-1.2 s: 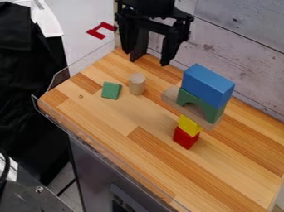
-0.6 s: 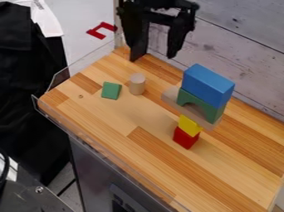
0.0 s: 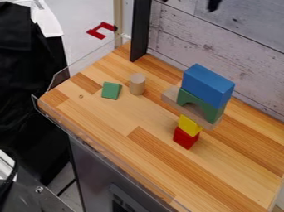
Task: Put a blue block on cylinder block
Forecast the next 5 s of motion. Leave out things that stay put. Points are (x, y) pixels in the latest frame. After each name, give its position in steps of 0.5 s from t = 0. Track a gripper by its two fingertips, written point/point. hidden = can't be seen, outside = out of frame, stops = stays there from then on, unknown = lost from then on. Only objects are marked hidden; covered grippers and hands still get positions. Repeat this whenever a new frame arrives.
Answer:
blue rectangular block: (208, 85) (208, 85) (208, 85) (208, 85) (208, 85) (204, 82) (188, 66) (171, 50) (154, 35) (137, 50) (134, 60)
black robot gripper: (165, 1)/(212, 11) (176, 7)/(218, 8) (179, 44)/(219, 38) (183, 73)/(221, 62) (184, 78)/(220, 66) (182, 79)/(215, 68) (168, 65)/(196, 54) (154, 50)/(177, 39) (139, 35)/(158, 25) (123, 49)/(144, 42) (121, 59)/(142, 53)

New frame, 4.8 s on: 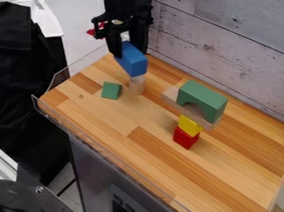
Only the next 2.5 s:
blue rectangular block: (130, 59) (138, 63) (143, 67) (141, 72) (135, 72) (137, 72)
black robot gripper: (118, 57)/(140, 52) (126, 61)/(144, 55) (130, 66)/(148, 58) (129, 71)/(145, 63) (123, 71)/(140, 63) (123, 73)/(146, 61)

